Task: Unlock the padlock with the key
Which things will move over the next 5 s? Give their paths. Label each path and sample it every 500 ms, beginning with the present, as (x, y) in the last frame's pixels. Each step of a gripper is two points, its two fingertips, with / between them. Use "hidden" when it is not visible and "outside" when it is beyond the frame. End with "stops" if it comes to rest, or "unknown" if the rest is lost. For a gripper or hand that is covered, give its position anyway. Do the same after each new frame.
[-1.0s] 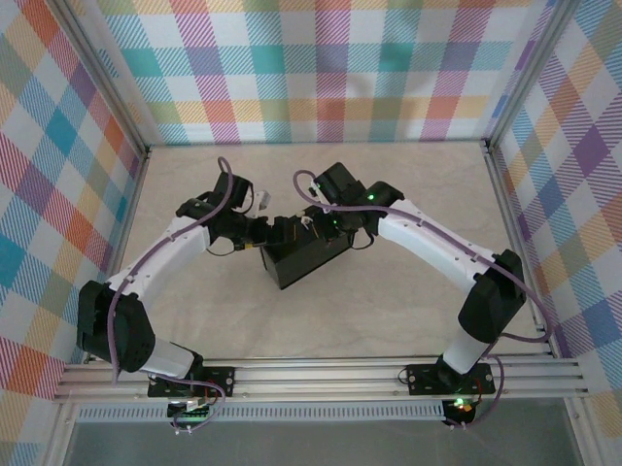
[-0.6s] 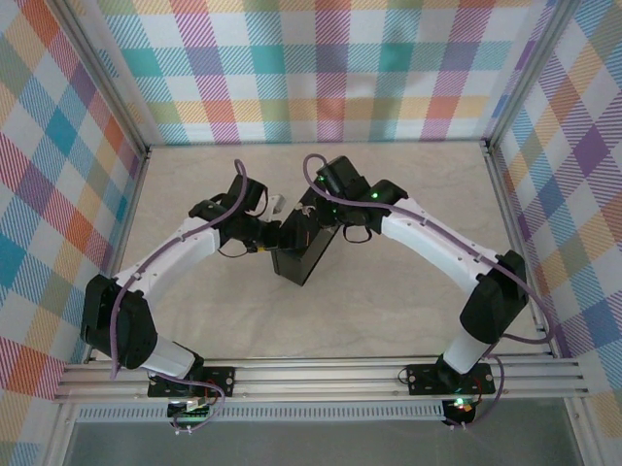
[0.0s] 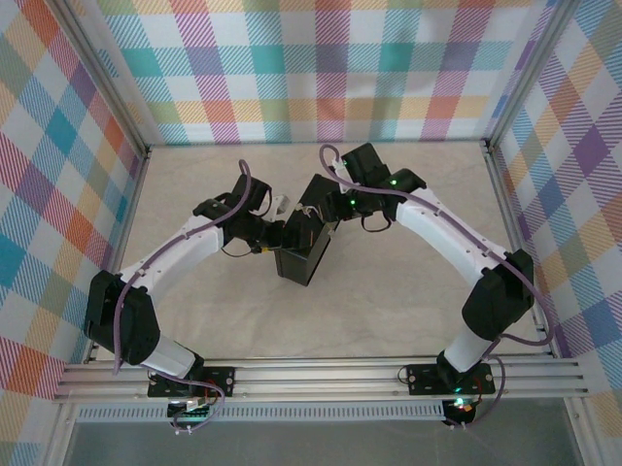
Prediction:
black tin box with painted lid: (308, 229) (308, 228) (309, 227) (314, 216) (320, 204) stops
small padlock: (313, 214) (314, 212) (315, 209) (316, 200) (325, 188) (326, 186) (324, 186) (331, 175) (360, 182) (383, 222) (380, 231)
silver keys on a ring: (329, 227) (329, 225) (328, 222) hidden hidden hidden hidden hidden hidden (388, 233) (389, 244)
robot's left gripper: (280, 247)/(309, 243) (280, 247)/(309, 243) (281, 246)/(309, 243) (290, 252)/(318, 250) (287, 250)/(315, 247) (276, 214)/(306, 207) (285, 216)/(316, 212) (290, 217)/(319, 212) (284, 207)/(313, 201) (233, 184)/(268, 178) (216, 209)/(250, 199)
robot's right gripper: (325, 211)/(341, 206) (316, 219)/(332, 213) (323, 216)/(331, 214) (324, 203)/(332, 203) (330, 191)/(337, 193) (328, 194)/(335, 195) (327, 190)/(334, 192) (320, 175)/(327, 176) (368, 164)/(375, 166) (379, 225)/(391, 229) (348, 195)/(377, 199)

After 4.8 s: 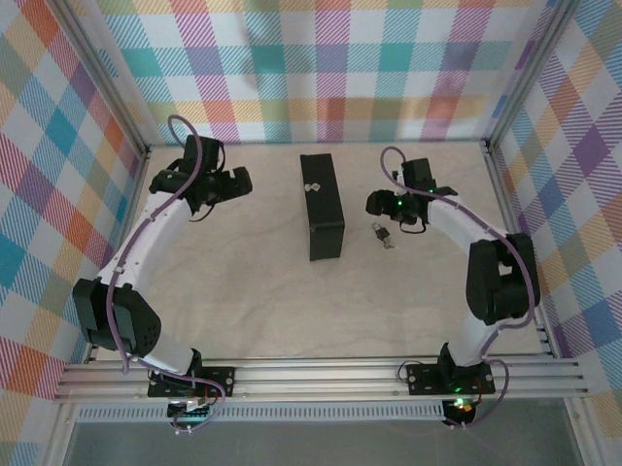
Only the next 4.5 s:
black tin box with painted lid: (323, 206) (323, 206) (322, 206) (320, 205) (313, 206) (308, 208) stops
robot's left gripper: (208, 193)/(243, 183) (221, 219)/(254, 209) (220, 218)/(254, 208) (221, 217)/(255, 208) (259, 221)/(293, 217) (261, 215)/(294, 211) (251, 214)/(284, 210) (189, 237)/(222, 233) (198, 238)/(230, 234) (198, 232)/(231, 229)
robot's right gripper: (370, 207)/(392, 213) (316, 197)/(345, 196) (306, 210)/(338, 203) (317, 205)/(343, 207) (322, 212)/(335, 223) (324, 224)/(341, 239) (344, 205)/(366, 215) (398, 219)/(431, 221) (407, 209)/(441, 207) (407, 234)/(439, 233)

